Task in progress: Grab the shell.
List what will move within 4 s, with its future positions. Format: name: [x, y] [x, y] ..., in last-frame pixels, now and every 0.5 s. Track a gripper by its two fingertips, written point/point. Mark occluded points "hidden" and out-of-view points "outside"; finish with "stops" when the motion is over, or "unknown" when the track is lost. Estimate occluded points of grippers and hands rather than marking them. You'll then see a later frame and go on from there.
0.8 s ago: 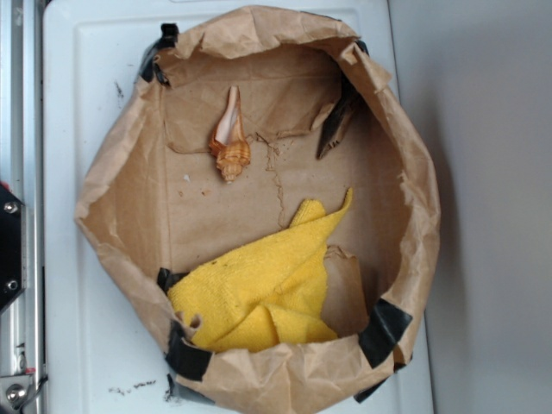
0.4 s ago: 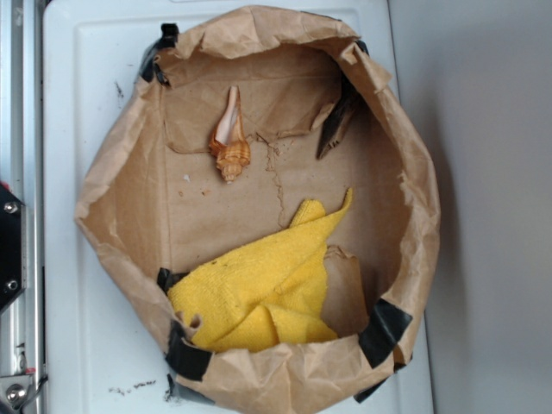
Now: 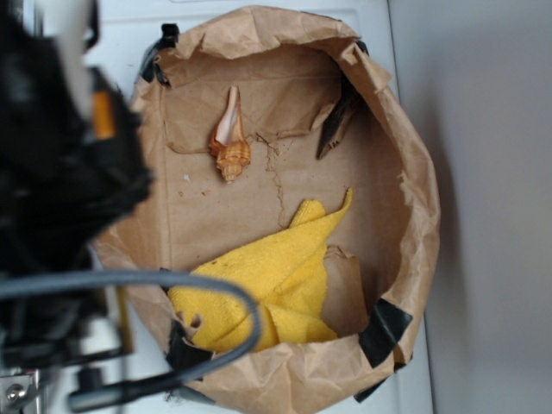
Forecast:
black robot gripper: [138, 138]/[108, 229] [196, 127]/[162, 211] [207, 103]/[179, 185] [223, 102]/[201, 178] [239, 100]/[223, 170] [251, 102]/[238, 165] [244, 117]/[229, 172] [239, 130]/[227, 172] [231, 140]/[226, 171]

